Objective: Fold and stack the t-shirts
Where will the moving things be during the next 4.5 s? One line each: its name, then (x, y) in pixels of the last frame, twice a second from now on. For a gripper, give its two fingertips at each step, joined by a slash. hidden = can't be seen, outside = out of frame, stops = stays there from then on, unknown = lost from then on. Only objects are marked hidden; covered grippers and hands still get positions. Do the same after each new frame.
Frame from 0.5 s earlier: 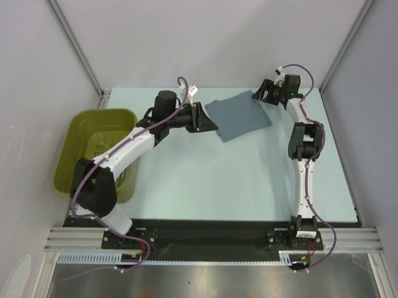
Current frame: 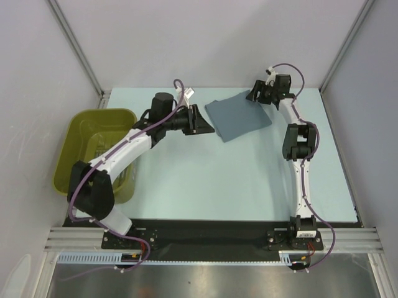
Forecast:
folded blue-gray t-shirt: (239, 116) (238, 117) (238, 118) (266, 116) (293, 110) (297, 108) stops
robot's left gripper: (210, 131)/(214, 130) (208, 126)/(211, 126) (200, 124)/(204, 123) (199, 138)/(202, 136) (200, 141)/(203, 140) (200, 143)/(203, 142) (199, 145)/(203, 144) (198, 146)/(202, 144) (194, 153)/(197, 151) (185, 182)/(188, 179)
robot's right gripper: (247, 98)/(256, 100) (248, 101)/(253, 102) (252, 105)/(252, 105) (287, 105)/(287, 105) (313, 97)/(313, 97) (316, 96)/(316, 96) (318, 95)/(318, 95) (314, 91)/(328, 97) (272, 75)/(287, 83) (256, 154)/(266, 167)

